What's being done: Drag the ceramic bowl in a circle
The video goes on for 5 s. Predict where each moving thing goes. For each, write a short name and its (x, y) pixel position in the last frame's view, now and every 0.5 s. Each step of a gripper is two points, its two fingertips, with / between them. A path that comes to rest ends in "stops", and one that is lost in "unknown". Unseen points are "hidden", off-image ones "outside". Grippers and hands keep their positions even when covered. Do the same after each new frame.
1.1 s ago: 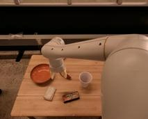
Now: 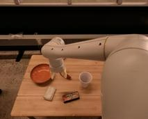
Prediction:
orange ceramic bowl: (42, 74) (42, 74) (42, 74) (42, 74) (42, 74) (42, 74) (42, 74) (42, 74) (49, 74) (49, 78) (38, 83)
robot's right gripper: (52, 78)/(67, 77) (52, 78)/(67, 77) (52, 78)/(66, 77) (49, 71)/(62, 71) (46, 70)/(59, 69) (46, 73)/(58, 71) (48, 75)/(57, 74) (53, 75)/(55, 75) (61, 73)/(62, 73) (59, 76)/(60, 76) (48, 80)/(49, 80)

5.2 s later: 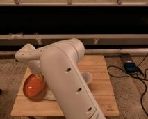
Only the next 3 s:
orange ceramic bowl: (34, 85) (37, 76) (44, 76) (51, 77) (46, 82) (43, 83) (45, 82)
robot's right gripper: (44, 79)/(45, 79) (46, 70)/(47, 70) (55, 68)/(56, 67) (62, 72)/(63, 71) (53, 78)/(60, 74) (44, 79)/(57, 72) (46, 76)/(59, 70)

